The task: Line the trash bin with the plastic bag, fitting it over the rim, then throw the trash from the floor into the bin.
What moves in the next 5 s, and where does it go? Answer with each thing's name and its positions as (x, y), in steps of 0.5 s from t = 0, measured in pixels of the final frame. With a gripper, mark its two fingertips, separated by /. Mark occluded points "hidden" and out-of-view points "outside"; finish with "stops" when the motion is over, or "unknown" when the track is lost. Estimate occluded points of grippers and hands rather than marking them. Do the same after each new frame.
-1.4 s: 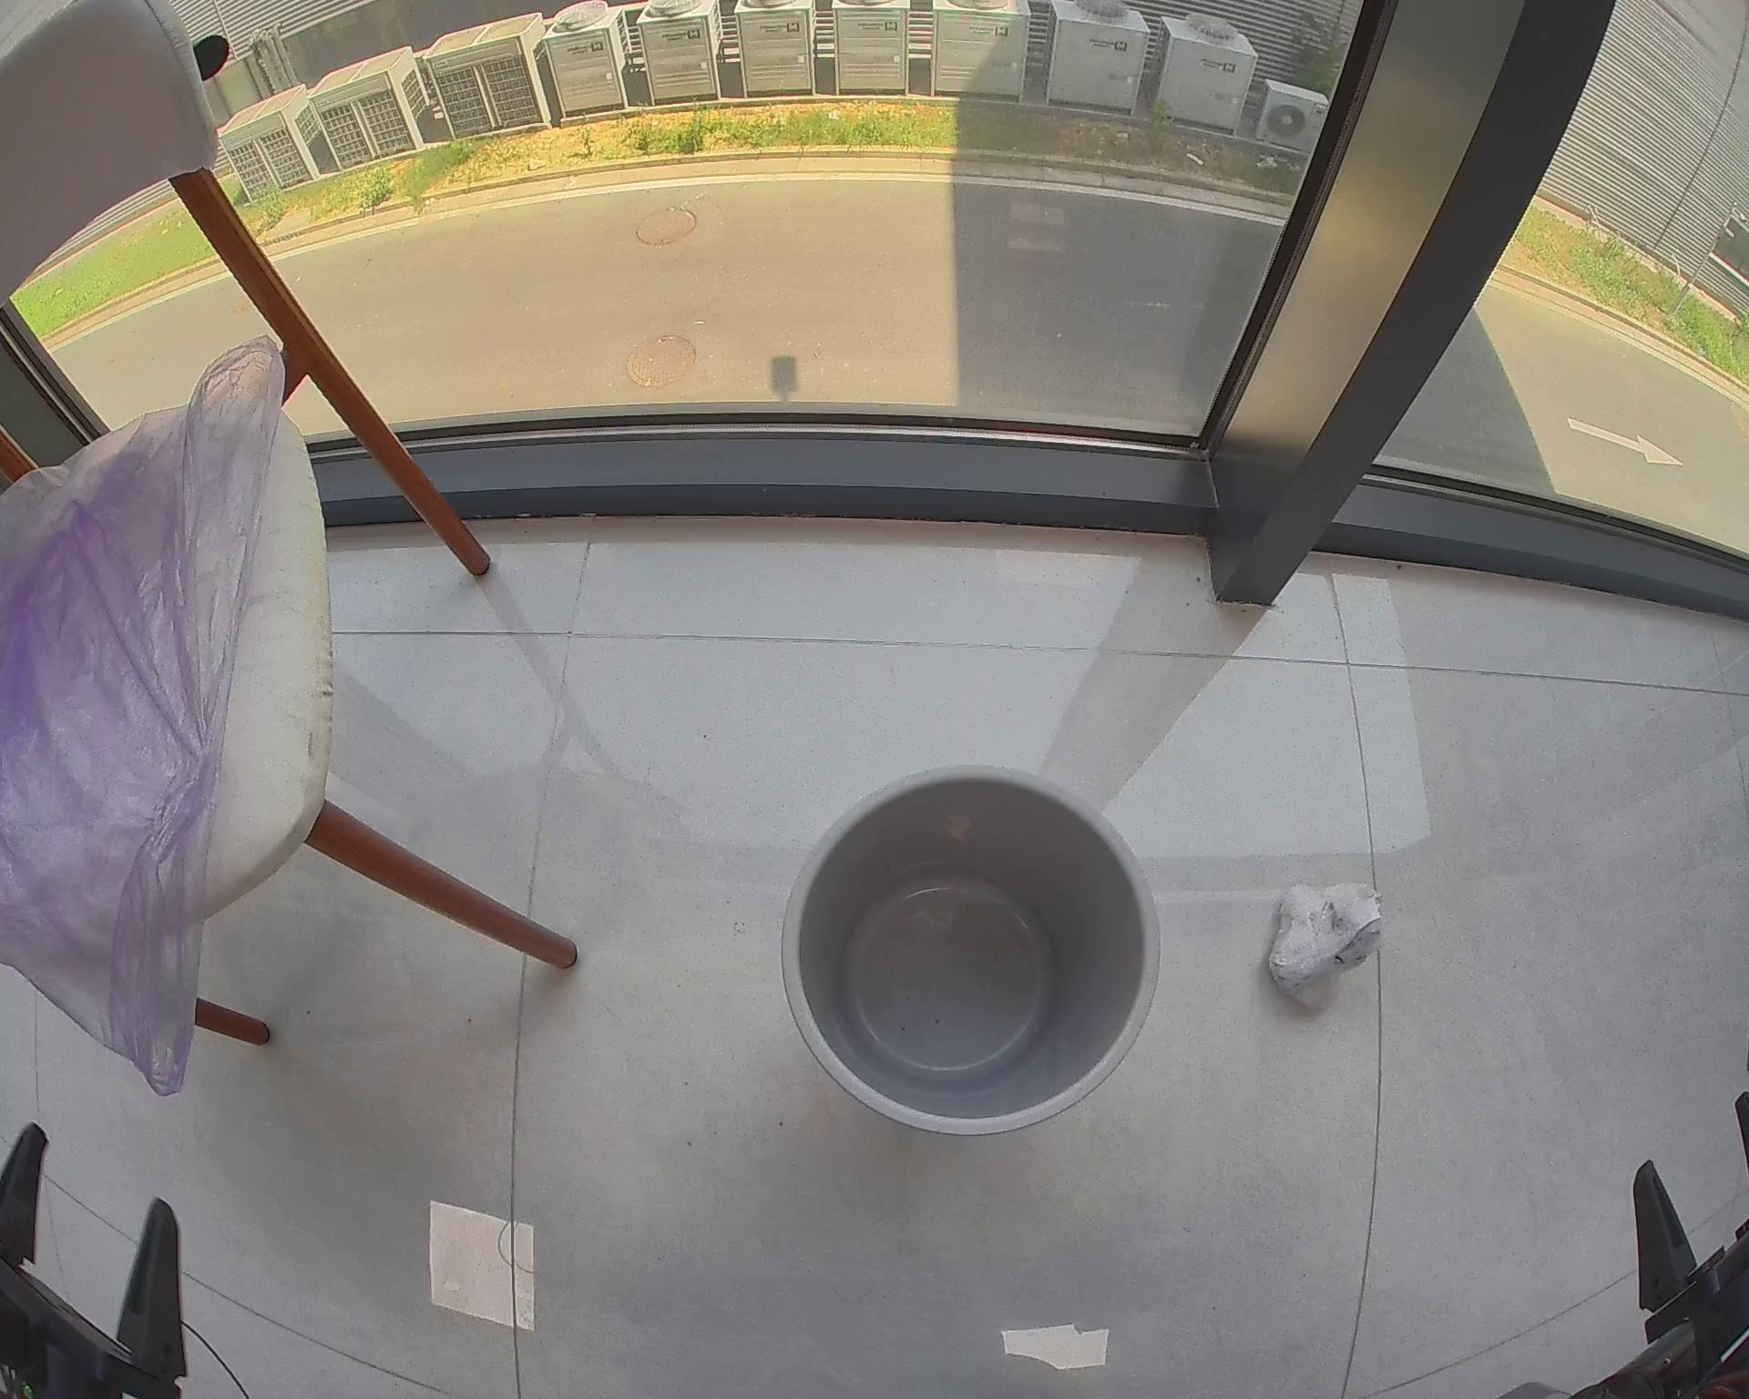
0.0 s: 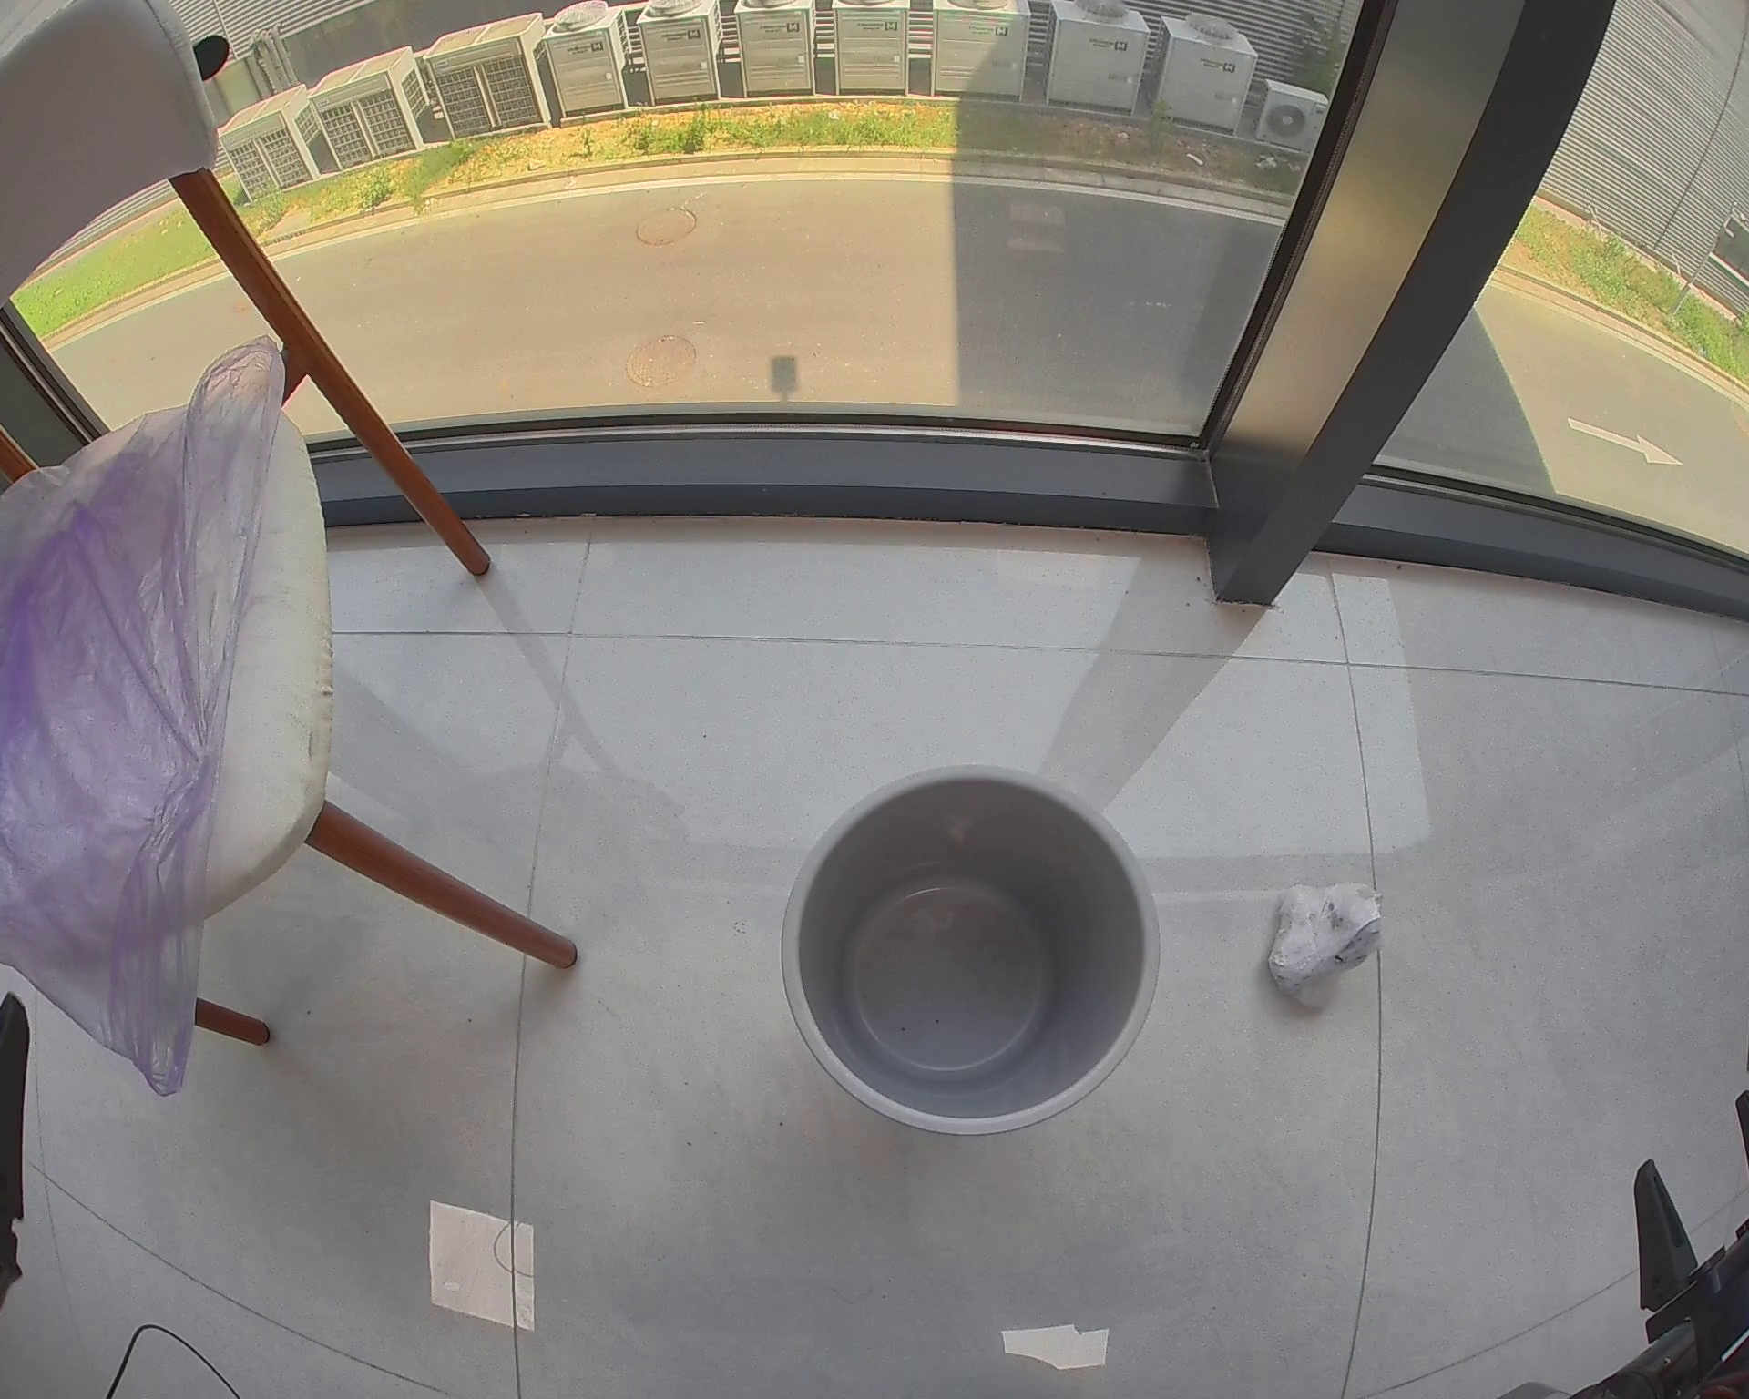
purple plastic bag: (115, 697) (115, 697) (115, 697) (115, 697) (123, 698) (109, 697) (87, 686) (160, 683) (272, 672) (562, 680) (838, 771)
robot's left gripper: outside/(19, 1015) (8, 784)/(132, 826) (82, 684)/(211, 704) (142, 678)/(271, 694) (200, 662)/(271, 669) (201, 664)/(208, 664) (118, 643)/(125, 643) (159, 572)/(163, 574) (255, 490)/(253, 491) (637, 520)/(637, 524) (859, 651)/(864, 656)

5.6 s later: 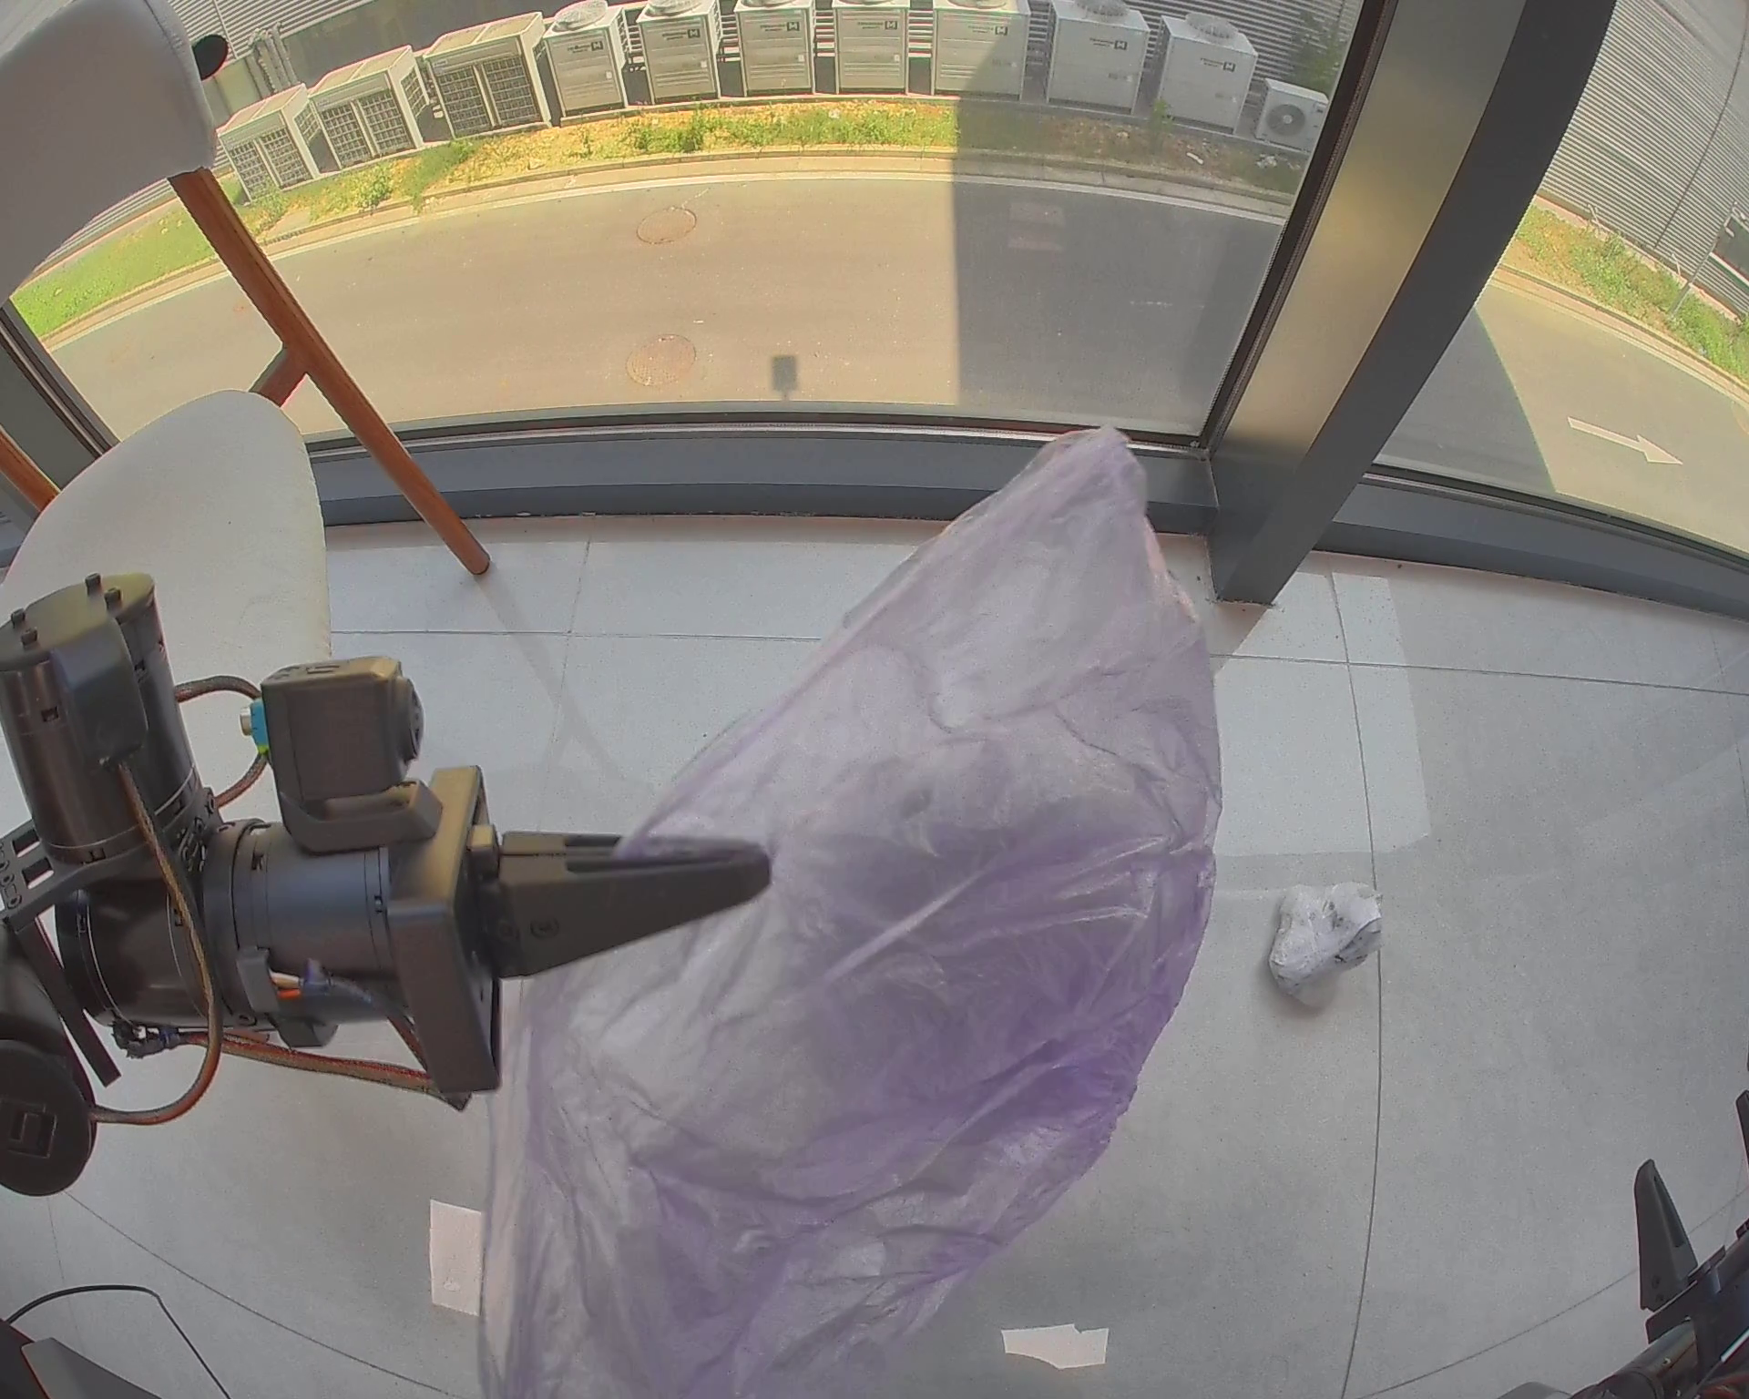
purple plastic bag: (869, 970) (840, 894) (870, 886) (940, 924) (918, 921) (907, 910) (908, 910) (907, 911) (900, 914) (892, 917) (909, 946)
robot's left gripper: (763, 872)/(767, 878) (730, 678)/(736, 682) (837, 736)/(846, 741) (956, 907)/(965, 915) (890, 937)/(899, 945) (873, 934)/(882, 943) (875, 932)/(884, 940) (888, 942)/(897, 951) stops
robot's right gripper: (1651, 1164)/(1742, 1103) (1651, 1163)/(1742, 1103) (1651, 1163)/(1742, 1103) (1648, 1166)/(1742, 1103) (1709, 1105)/outside (1669, 822)/(1728, 813) (1451, 609)/(1541, 626) (1247, 644)/(1350, 645) (1163, 657)/(1168, 657) (1049, 752)/(1054, 751) (1017, 916)/(1022, 914)

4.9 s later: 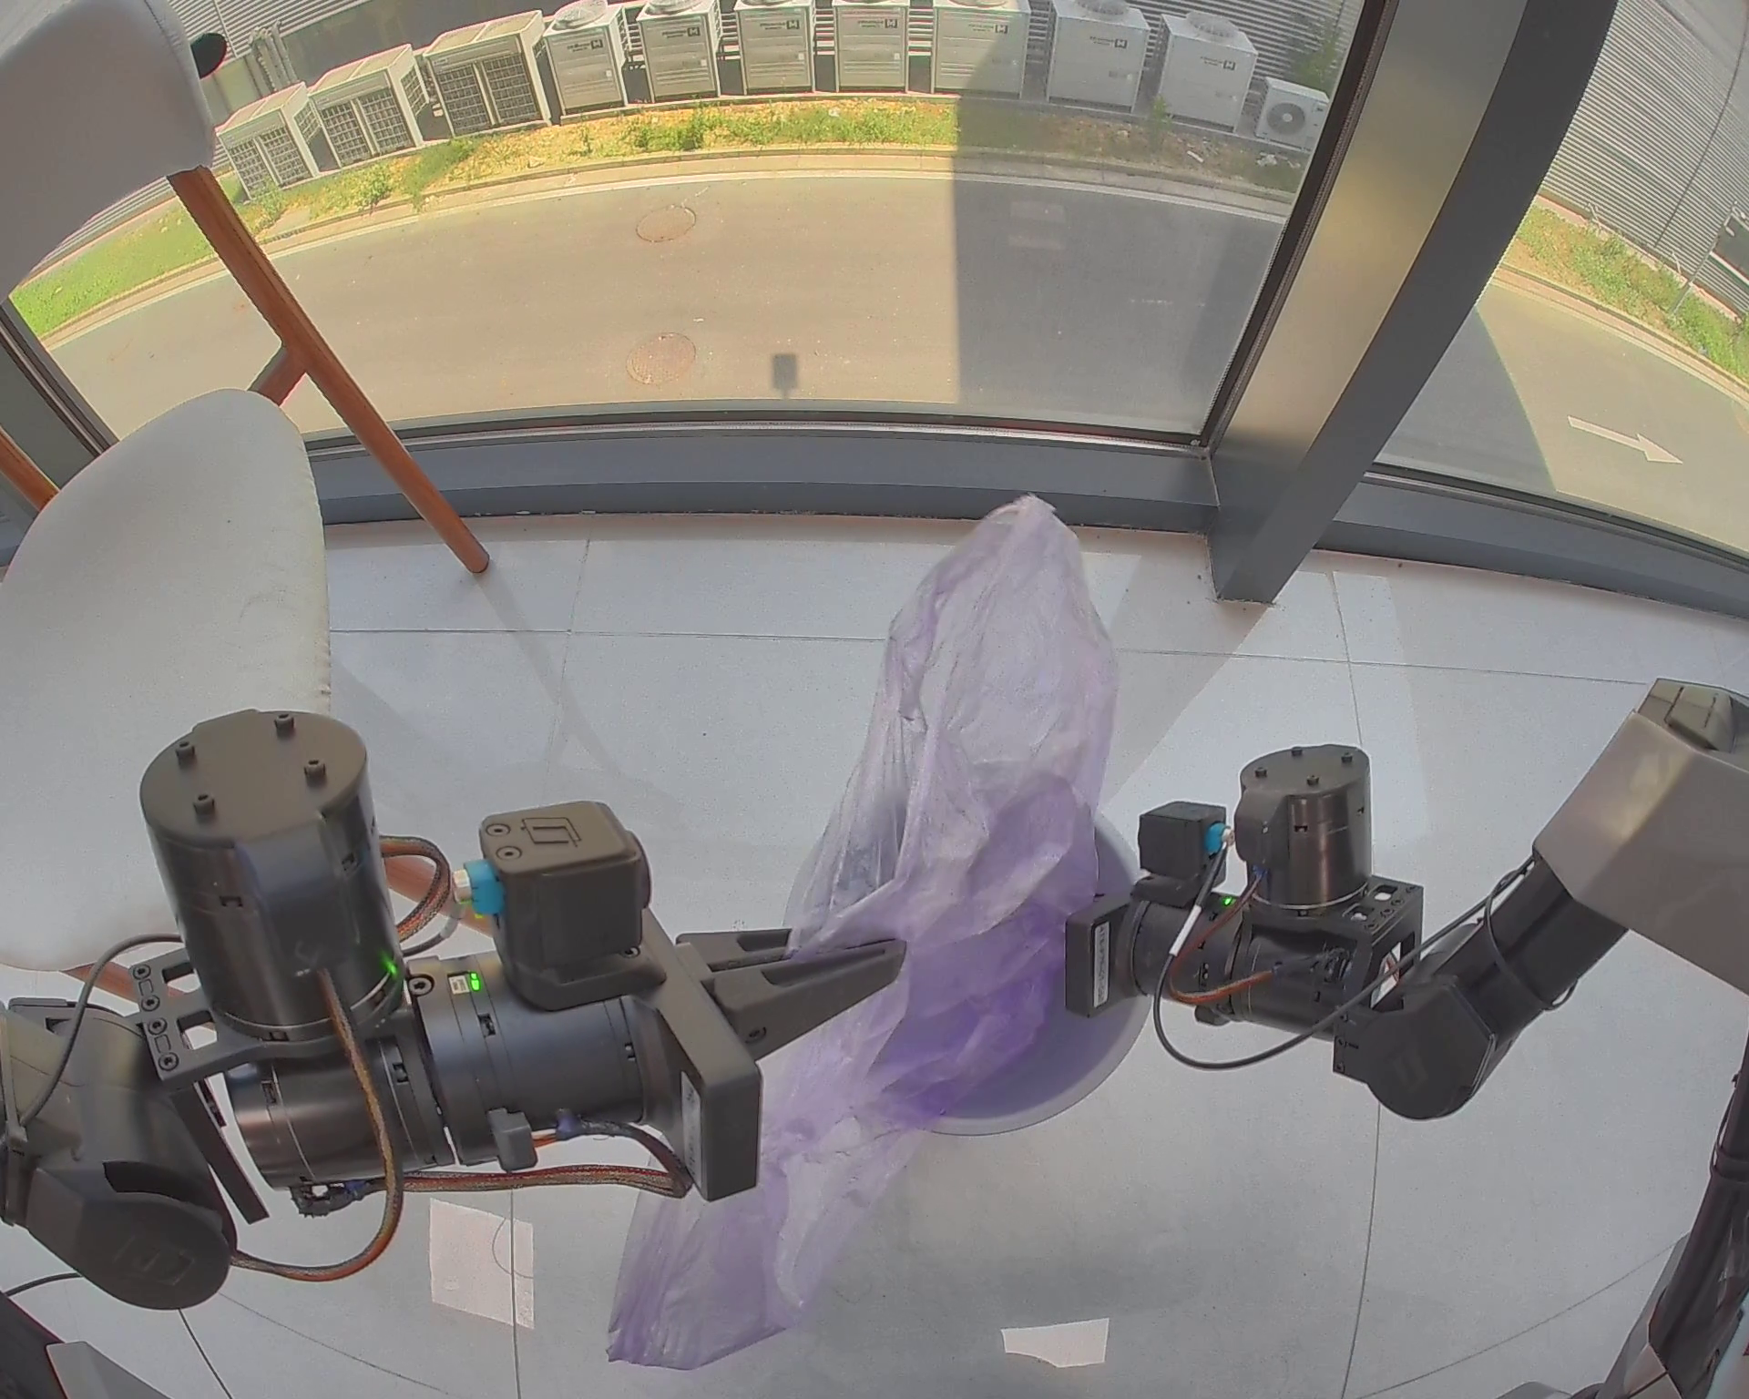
purple plastic bag: (907, 945) (915, 948) (918, 945) (914, 940) (913, 934) (913, 930) (917, 913) (939, 873) (953, 848) (934, 879) (921, 907)
robot's left gripper: (889, 948)/(897, 956) (930, 928)/(938, 935) (956, 899)/(964, 905) (953, 851)/(962, 856) (951, 831)/(959, 836) (952, 824)/(961, 828) (959, 799)/(967, 804) (958, 794)/(966, 798) (969, 791)/(977, 795) (955, 868)/(963, 873) (905, 879)/(913, 883)
robot's right gripper: (1025, 893)/(1031, 891) (1009, 895)/(1014, 893) (1115, 891)/(1120, 890) (1137, 1209)/(1141, 1205) (958, 1353)/(962, 1348) (831, 1328)/(835, 1323) (718, 1275)/(723, 1272) (794, 1066)/(800, 1065) (950, 898)/(956, 897) (822, 1113)/(828, 1111) (884, 1310)/(889, 1304)

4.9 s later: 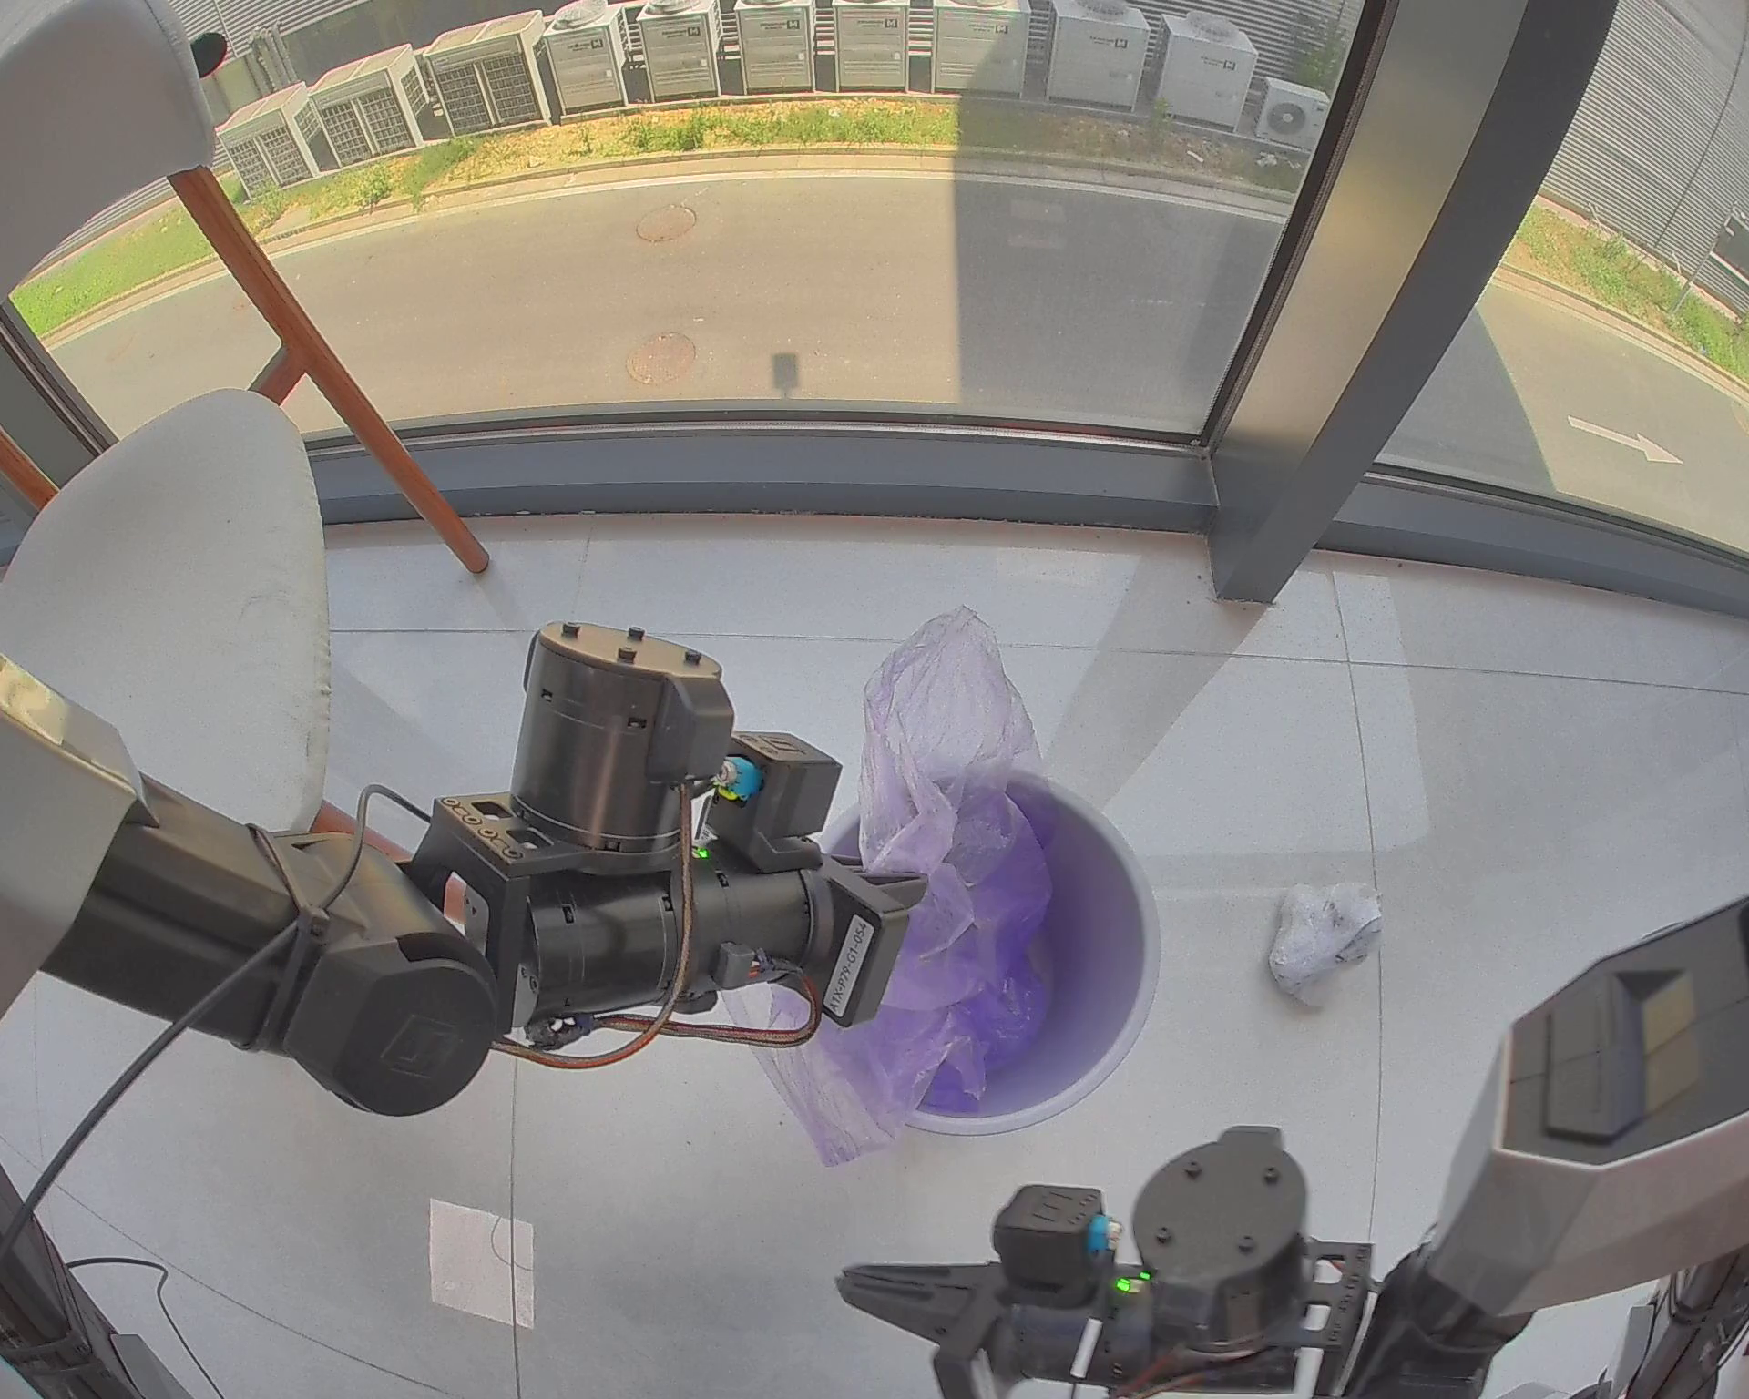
purple plastic bag: (918, 904) (933, 918) (946, 930) (948, 935) (955, 935) (983, 943) (989, 945) (989, 945) (985, 948) (974, 954) (969, 957)
robot's left gripper: (914, 885)/(922, 890) (907, 951)/(914, 957) (930, 1048)/(936, 1056) (933, 1071)/(939, 1079) (933, 1071)/(939, 1079) (942, 1064)/(948, 1072) (989, 1089)/(995, 1096) (978, 1087)/(985, 1094) (967, 1093)/(974, 1100) (892, 1038)/(1041, 1156) (780, 1029)/(939, 1135)
robot's right gripper: (833, 1273)/(839, 1268) (1140, 1090)/(1148, 1081) (1085, 853)/(1198, 853) (943, 838)/(1089, 813) (975, 874)/(1074, 854) (1095, 921)/(1102, 919) (1063, 914)/(1159, 900) (1045, 933)/(1167, 918) (1101, 864)/(1107, 865) (1107, 858)/(1114, 859) (1115, 869)/(1122, 870)

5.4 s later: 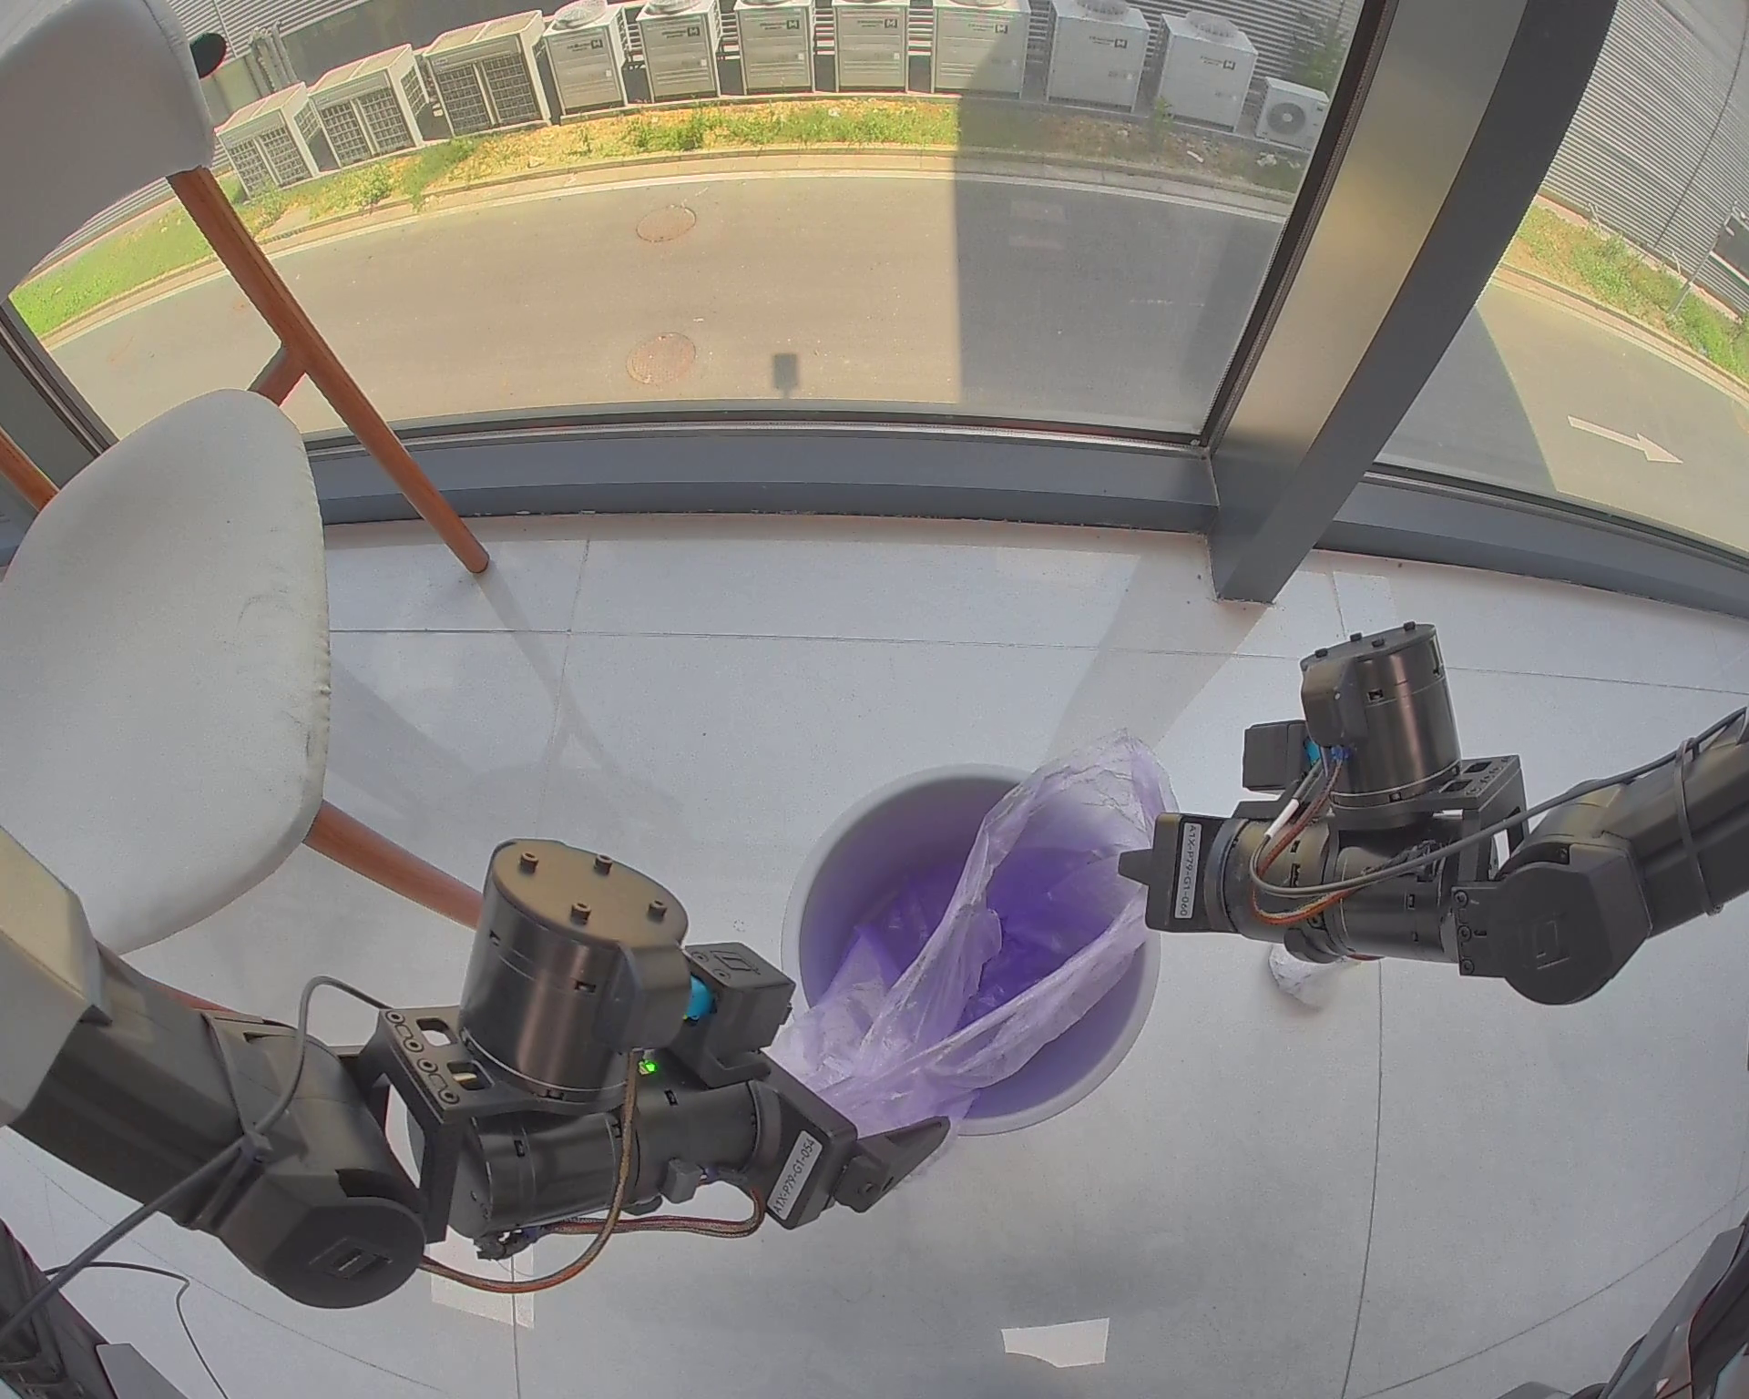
purple plastic bag: (967, 959) (969, 971) (972, 982) (979, 980) (986, 975) (995, 970) (987, 956) (980, 911) (978, 884) (978, 863) (980, 850)
robot's left gripper: (786, 1018)/(934, 1126) (814, 1016)/(956, 1118) (784, 918)/(942, 1002) (812, 910)/(963, 991) (790, 972)/(929, 1061) (748, 1006)/(883, 1103) (784, 1032)/(803, 1046) (795, 893)/(802, 896) (779, 792)/(786, 794) (783, 801)/(789, 803) (764, 850)/(770, 851)
robot's right gripper: (1126, 861)/(1132, 861) (1129, 863)/(1136, 863) (1144, 912)/(1151, 912) (1150, 909)/(1157, 909) (1171, 865)/(1177, 866) (1205, 803)/(1211, 803) (1193, 784)/(1199, 784) (1172, 717)/(1176, 717) (1207, 705)/(1211, 705) (1192, 721)/(1196, 721) (1178, 784)/(1182, 784)

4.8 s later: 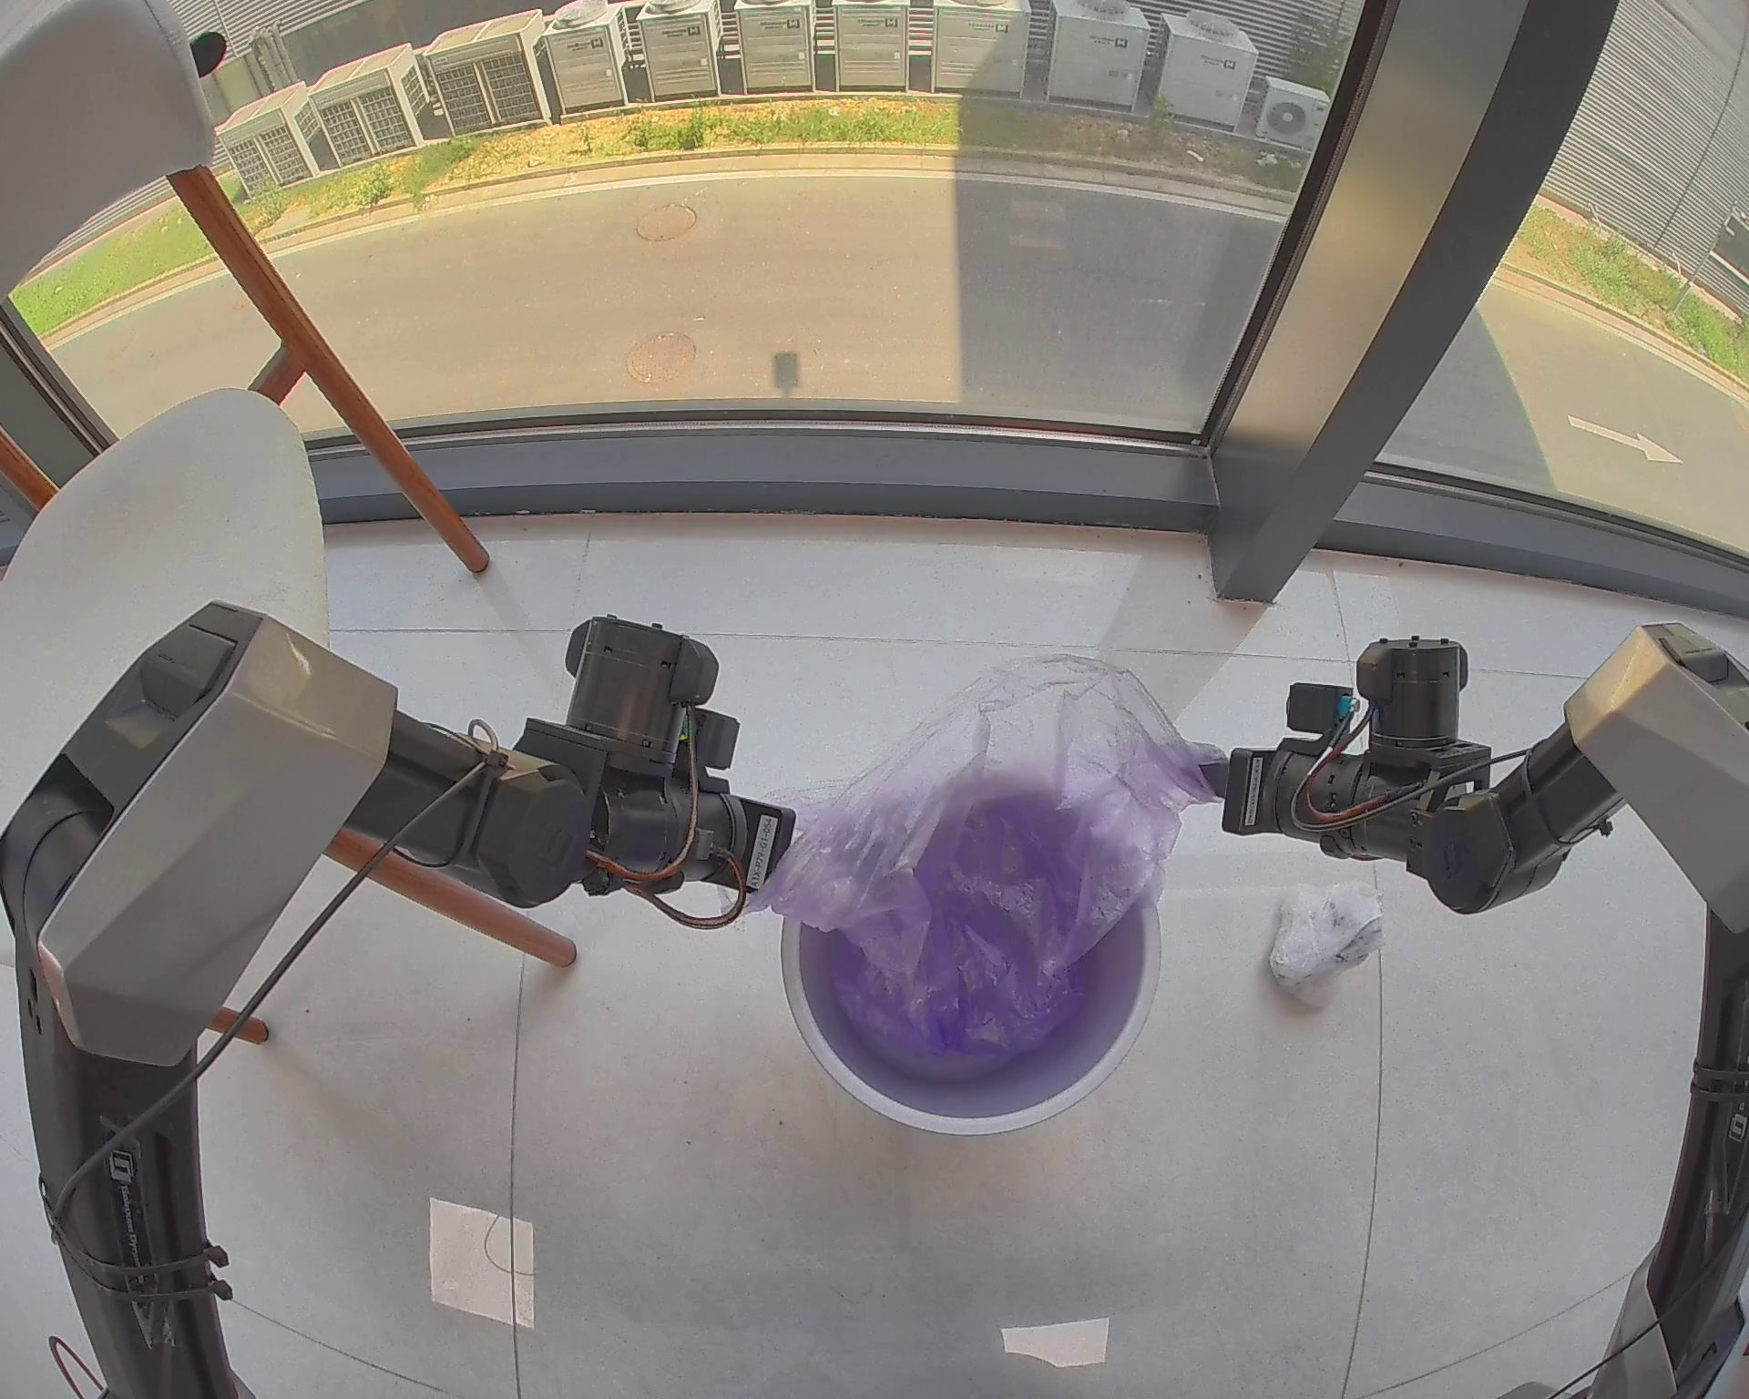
purple plastic bag: (978, 850) (981, 850) (984, 851) (982, 859) (975, 861) (970, 864) (974, 867) (990, 882) (995, 928) (981, 993) (970, 1019)
robot's left gripper: (766, 837)/(773, 838) (767, 862)/(773, 863) (770, 844)/(776, 845) (795, 836)/(801, 837) (801, 828)/(807, 829) (814, 812)/(820, 813) (804, 824)/(811, 825) (767, 863)/(773, 864) (730, 938)/(736, 939) (703, 989)/(709, 990) (692, 1030)/(698, 1032)
robot's right gripper: (1182, 764)/(1186, 764) (1165, 804)/(1198, 802) (1221, 709)/(1271, 767) (1158, 658)/(1215, 805) (1014, 636)/(1093, 793) (972, 662)/(1039, 799) (1029, 843)/(1034, 850) (1137, 1020)/(1142, 1022) (1208, 1094)/(1214, 1094) (1211, 1144)/(1216, 1143) (1204, 1157)/(1209, 1156)

